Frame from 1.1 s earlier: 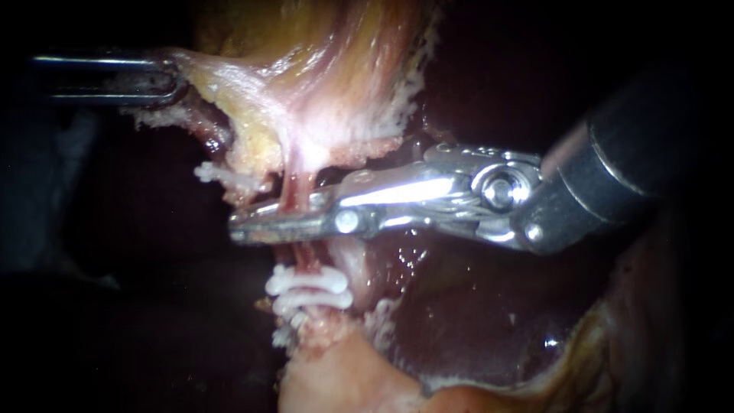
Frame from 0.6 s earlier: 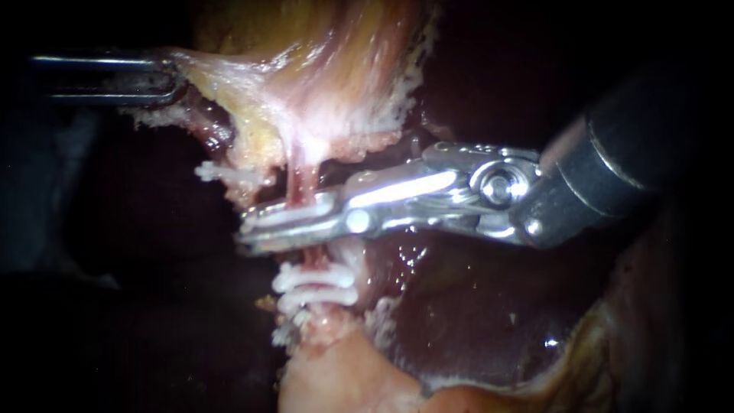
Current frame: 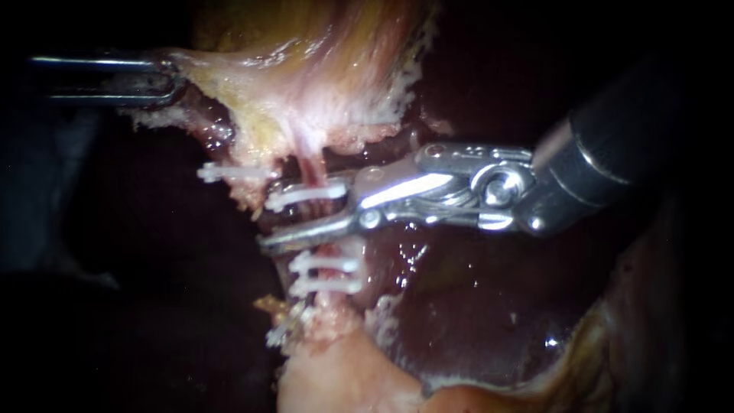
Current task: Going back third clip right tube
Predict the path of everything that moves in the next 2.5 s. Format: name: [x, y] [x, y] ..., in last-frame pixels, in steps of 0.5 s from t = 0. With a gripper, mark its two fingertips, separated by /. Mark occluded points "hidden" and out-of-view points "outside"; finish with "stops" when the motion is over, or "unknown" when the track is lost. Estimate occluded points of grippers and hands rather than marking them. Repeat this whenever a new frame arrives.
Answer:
white surgical clip: [306, 195] [324, 188] [315, 192] [300, 189] [312, 190] [328, 190]
yellowish gallbladder: [304, 69] [306, 67] [305, 67] [304, 65] [314, 67] [329, 69]
left gripper: [182, 72]/[182, 91] [182, 73]/[182, 91] [180, 72]/[180, 91] [179, 72]/[179, 91] [195, 74]/[195, 93] [220, 77]/[220, 96]
right gripper: [270, 192]/[258, 244] [307, 185]/[302, 248] [347, 194]/[347, 264] [416, 184]/[421, 260] [440, 187]/[446, 265] [443, 188]/[448, 266]

